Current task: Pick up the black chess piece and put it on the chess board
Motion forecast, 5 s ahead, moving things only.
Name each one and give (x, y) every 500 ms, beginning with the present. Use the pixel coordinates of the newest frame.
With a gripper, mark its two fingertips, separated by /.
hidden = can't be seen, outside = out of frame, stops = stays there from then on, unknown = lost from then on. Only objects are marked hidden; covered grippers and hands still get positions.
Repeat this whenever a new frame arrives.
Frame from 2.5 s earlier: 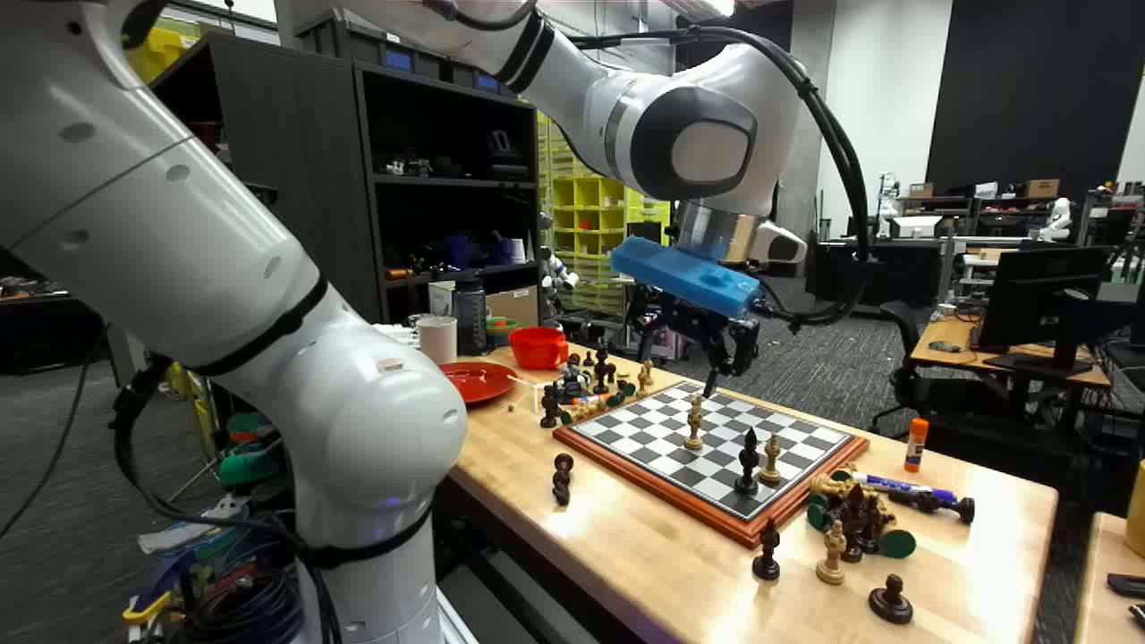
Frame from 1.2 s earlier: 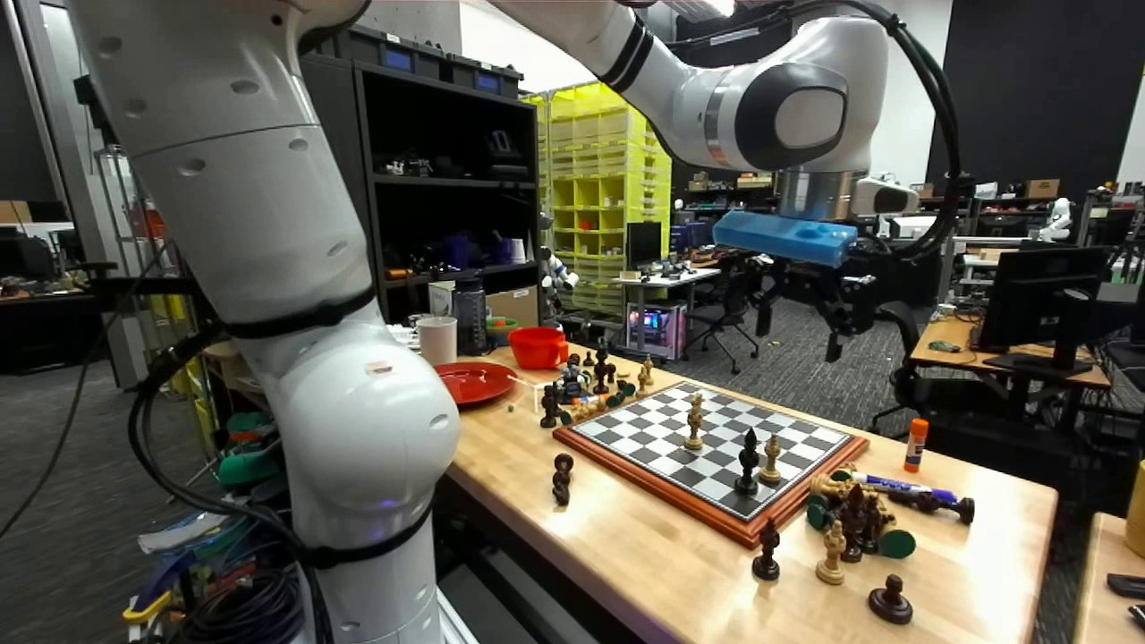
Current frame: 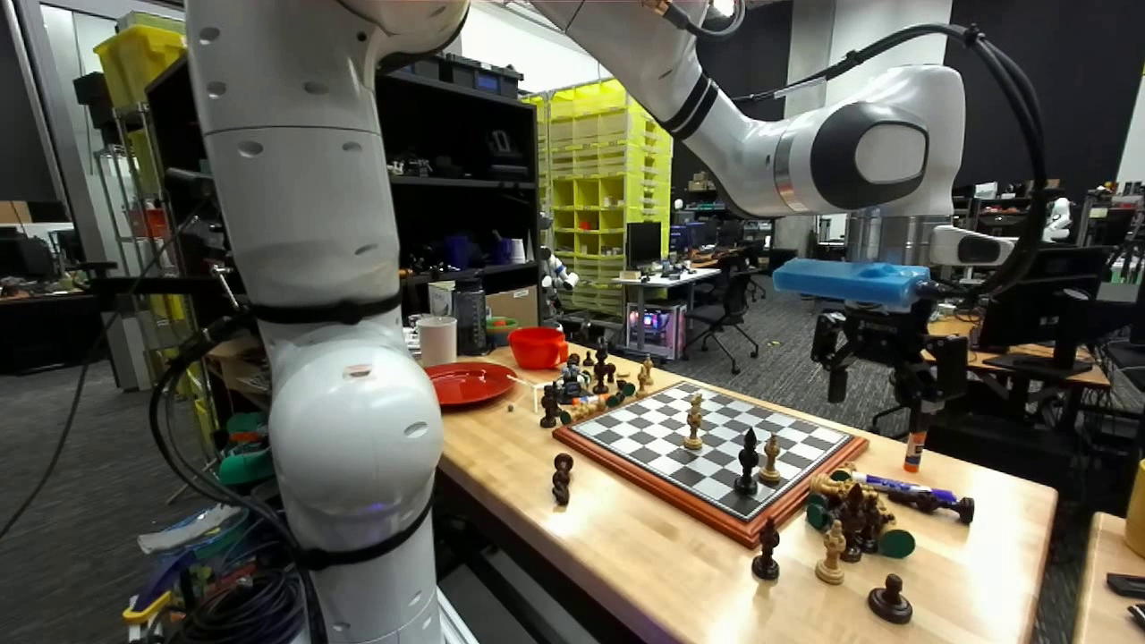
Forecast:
gripper: (915, 433)/(839, 405) (919, 455)/(840, 427) (927, 482)/(844, 453) (923, 509)/(839, 477) (903, 528)/(842, 502) (877, 540)/(865, 535) (886, 548)/(854, 535) (902, 541)/(823, 513) (884, 532)/(798, 500) (878, 507)/(797, 477) (872, 502)/(818, 482)

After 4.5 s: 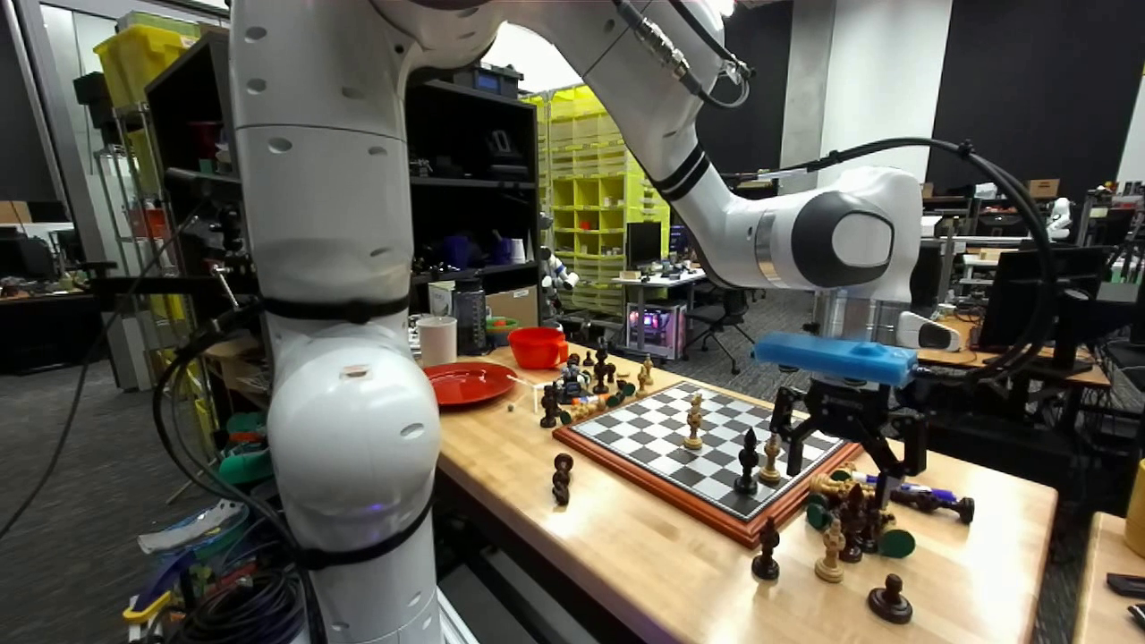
black chess piece: (852, 524) (852, 524) (852, 524) (852, 524) (852, 524) (852, 524) (852, 524) (854, 526) (855, 511) (834, 468) (779, 420)
gripper: (877, 509)/(796, 478) (874, 501)/(816, 480) (857, 491)/(849, 488) (873, 492)/(849, 483) (895, 500)/(828, 476) (902, 509)/(818, 478) (883, 513)/(834, 495) (866, 509)/(849, 503) (868, 496)/(850, 490) (851, 450)/(834, 445) (795, 408)/(780, 403)

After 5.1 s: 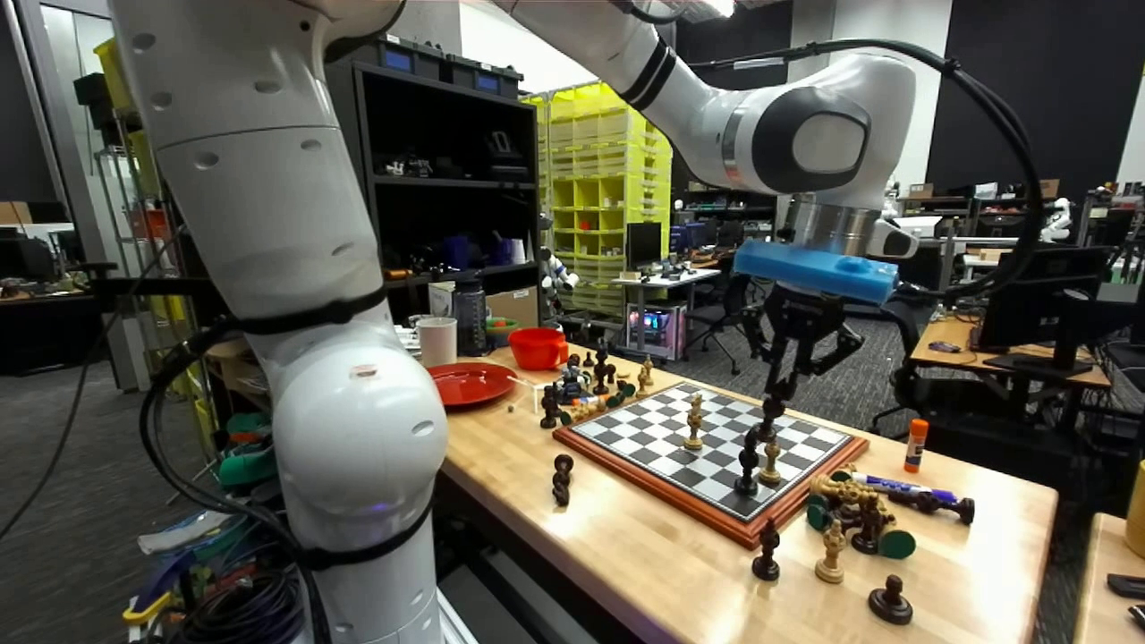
black chess piece: (771, 413) (744, 428) (717, 443) (699, 449) (699, 438) (716, 435) (708, 457) (702, 455) (697, 450) stops
gripper: (787, 401)/(772, 396) (748, 374)/(735, 369) (729, 421)/(715, 416) (707, 441)/(693, 437) (711, 426)/(697, 424) (723, 420)/(710, 420) (715, 441)/(702, 440) (714, 441)/(701, 440) (707, 434)/(694, 433) (714, 428)/(684, 425) (748, 405)/(685, 399)

